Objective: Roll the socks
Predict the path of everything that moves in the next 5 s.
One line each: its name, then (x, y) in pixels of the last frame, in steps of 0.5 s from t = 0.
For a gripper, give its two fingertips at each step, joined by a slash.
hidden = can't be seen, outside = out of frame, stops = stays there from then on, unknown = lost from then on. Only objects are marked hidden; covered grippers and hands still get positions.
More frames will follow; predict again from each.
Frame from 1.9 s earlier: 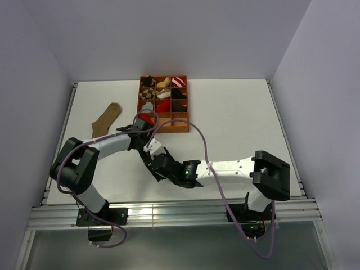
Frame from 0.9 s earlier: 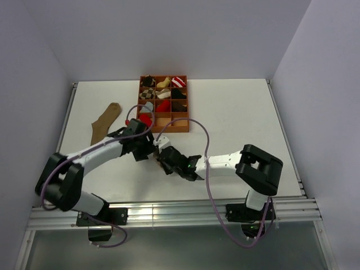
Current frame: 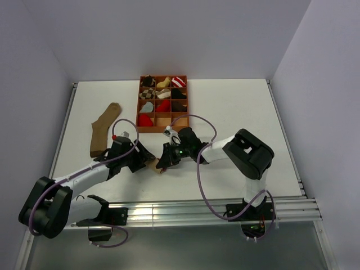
beige sock with red trim: (156, 165) (156, 165) hidden hidden hidden (159, 161) (159, 157) (163, 127) (160, 113) stops
robot's left gripper: (145, 164)/(154, 157) (148, 162)/(154, 157) (151, 160)/(157, 156) (151, 159)/(158, 156) (152, 159)/(158, 156) (150, 159)/(160, 156) (132, 134)/(143, 127) (98, 133)/(111, 122) (90, 145)/(105, 134) stops
robot's right gripper: (158, 167)/(159, 167) (158, 167)/(159, 167) (160, 166)/(169, 162) (153, 168)/(164, 159) (157, 170)/(165, 161) (161, 166)/(162, 165) (169, 171)/(172, 169) (170, 133)/(173, 131) (165, 120)/(168, 118) (164, 121)/(167, 119) (165, 123)/(168, 121)

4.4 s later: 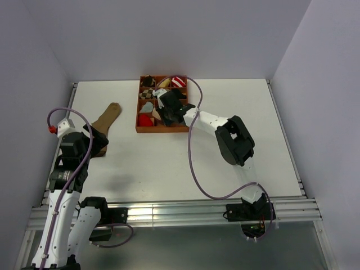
beige sock with red trim: (159, 115) (160, 115) (160, 116) (160, 116) (161, 117) (162, 117) (164, 118) stops
robot's right gripper: (164, 121)/(167, 119) (165, 123)/(168, 121) (165, 124)/(168, 122) (163, 124)/(169, 121) (164, 124)/(171, 120) (165, 125)/(175, 119) (165, 122)/(177, 116) (159, 111)/(166, 107) (164, 119)/(166, 118) (165, 119)/(167, 118) (165, 121)/(170, 118)

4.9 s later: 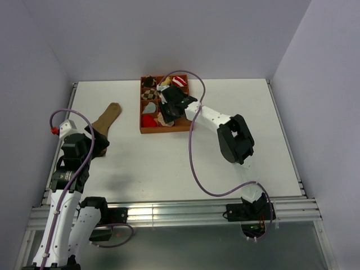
robot's left gripper: (90, 147)/(104, 136) (90, 147)/(104, 136) (90, 147)/(104, 136) (90, 147)/(104, 136) (90, 147)/(104, 136) (90, 147)/(104, 136) (91, 148)/(105, 137) (91, 147)/(106, 137) (96, 149)/(110, 138) (103, 146)/(114, 134) (105, 148)/(115, 137)
robot's right gripper: (165, 121)/(170, 118) (166, 124)/(169, 123) (170, 123)/(173, 122) (169, 122)/(172, 121) (163, 112)/(166, 111) (158, 115)/(161, 114) (163, 118)/(164, 118) (161, 114)/(167, 114) (173, 96)/(186, 95) (196, 121)/(211, 120) (197, 129)/(212, 128)

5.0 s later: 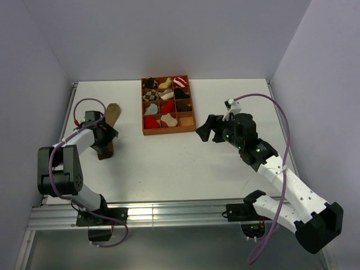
brown sock with dark cuff: (106, 130) (121, 139) (136, 148) (137, 153) (138, 158) (144, 153) (143, 150) (144, 149) (145, 150) (147, 151) (149, 152)
robot's left gripper: (108, 149)/(117, 137) (136, 135)/(150, 127) (119, 133)/(125, 130) (119, 144)/(123, 141) (134, 146)/(143, 142) (138, 152)/(145, 149) (152, 151)/(166, 151) (167, 160)/(179, 162) (168, 159)/(175, 161) (171, 160)/(171, 160) (179, 164)/(179, 164)
robot's right gripper: (197, 129)/(212, 128) (199, 130)/(214, 128) (199, 138)/(213, 139) (199, 143)/(213, 143) (197, 146)/(209, 145) (197, 147)/(209, 147) (200, 146)/(213, 146) (202, 148)/(215, 148) (203, 149)/(216, 149) (203, 150)/(216, 151) (196, 149)/(206, 151)

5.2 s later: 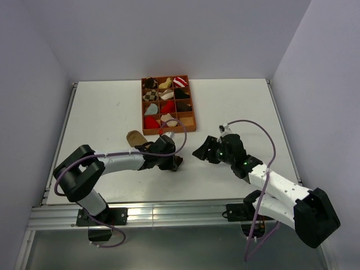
robot's right gripper: (193, 153)/(201, 155) (185, 162)/(188, 163) (178, 162)/(178, 162) (175, 162)/(175, 162) (179, 153)/(179, 153) (184, 165)/(184, 165) (179, 160)/(179, 160) (176, 160)/(176, 160) (176, 160)/(176, 160) (175, 161)/(175, 161) (176, 162)/(182, 163)

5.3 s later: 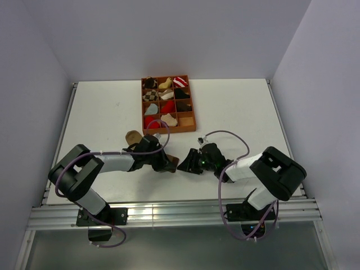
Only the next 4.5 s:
robot's left gripper: (174, 167)/(174, 167) (174, 168)/(174, 168) (173, 166)/(173, 166) (174, 165)/(174, 165) (174, 167)/(174, 167) (165, 158)/(173, 156) (171, 160)/(179, 161) (174, 163)/(181, 165) (178, 165)/(183, 166) (176, 165)/(179, 166)
robot's right gripper: (178, 167)/(182, 168) (174, 163)/(177, 165) (174, 161)/(177, 163) (173, 161)/(176, 163) (174, 164)/(174, 164) (176, 157)/(177, 157) (178, 160)/(179, 160) stops

